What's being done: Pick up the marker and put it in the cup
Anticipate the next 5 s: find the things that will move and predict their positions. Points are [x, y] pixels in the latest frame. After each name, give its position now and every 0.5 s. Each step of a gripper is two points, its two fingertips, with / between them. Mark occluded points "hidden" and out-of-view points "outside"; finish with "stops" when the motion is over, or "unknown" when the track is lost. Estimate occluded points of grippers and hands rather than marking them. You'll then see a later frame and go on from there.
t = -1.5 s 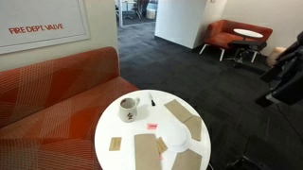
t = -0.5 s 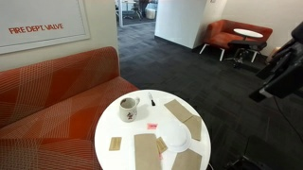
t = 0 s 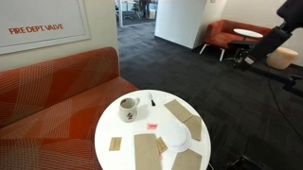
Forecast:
gripper: [250, 58]/[240, 68] [228, 51]/[214, 56] [204, 57]/[189, 61] [186, 68]/[172, 72] [178, 73]/[165, 77] [175, 78]/[163, 82] [173, 84]/[161, 88] [172, 84]/[160, 88] [168, 89]/[156, 92] [163, 92]/[150, 93] [160, 94]/[148, 95]

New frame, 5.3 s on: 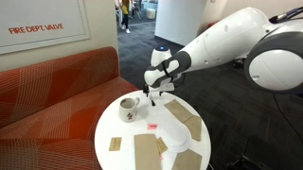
black and white marker: [151, 99] [151, 99] [152, 99] [151, 97] [151, 90] [149, 83] [145, 82] [143, 82] [139, 81] [129, 79] [121, 78]
gripper: [160, 94]/[148, 95] [158, 96]/[148, 97] [154, 98]/[151, 98] [152, 96]/[150, 97] [151, 89]/[150, 89] [150, 82]/[148, 83] [145, 80]/[144, 81] [142, 80]/[141, 81] [139, 81]/[138, 82] [129, 78]/[127, 78] [120, 77]/[119, 77]

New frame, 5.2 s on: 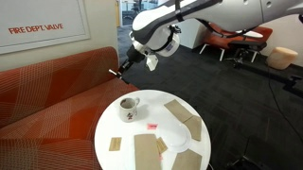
black and white marker: [119, 77] [124, 83] [122, 84] [117, 82] [119, 85] [121, 90] [123, 95] [124, 99] [124, 102] [125, 105] [126, 107]
gripper: [119, 75]/[118, 76] [123, 82]/[123, 83] [122, 83]/[122, 84] [115, 81]/[116, 82] [118, 83]/[118, 84] [120, 88]/[121, 89] [121, 95]/[122, 96] [123, 99]/[123, 100] [121, 100]/[122, 105] [120, 98]/[122, 106] [120, 98]/[122, 106]

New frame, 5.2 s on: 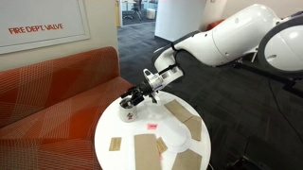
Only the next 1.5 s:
gripper: [122, 98]/[124, 106] [122, 96]/[124, 105] [117, 86]/[120, 96] [115, 70]/[118, 81]

